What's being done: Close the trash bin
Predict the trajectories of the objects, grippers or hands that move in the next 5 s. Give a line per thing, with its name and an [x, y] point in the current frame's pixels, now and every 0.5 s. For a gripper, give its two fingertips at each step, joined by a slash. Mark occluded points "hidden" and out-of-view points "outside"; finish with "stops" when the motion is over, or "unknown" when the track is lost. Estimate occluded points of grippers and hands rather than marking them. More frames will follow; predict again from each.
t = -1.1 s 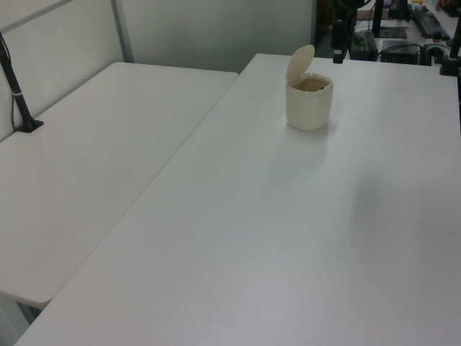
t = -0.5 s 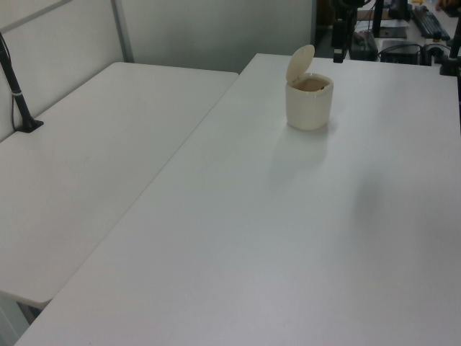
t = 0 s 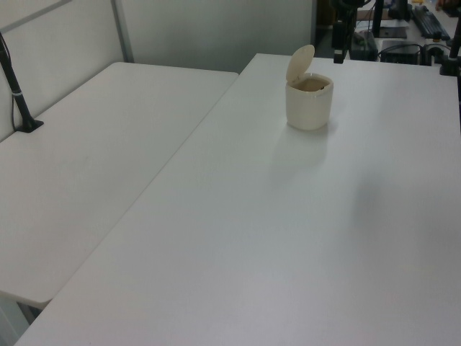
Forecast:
cream trash bin lid: [300, 63] [300, 63] [300, 63] [300, 63] [300, 63] [303, 67] [307, 74] [309, 82] stops
gripper: [346, 48]/[339, 62] [343, 59]/[342, 60] [337, 49]/[337, 49] [319, 30]/[319, 30] [302, 33]/[301, 33] [305, 46]/[305, 46] [319, 67]/[319, 67] [321, 82]/[321, 82] [319, 81]/[319, 82] [314, 64]/[314, 64] [335, 48]/[334, 51]

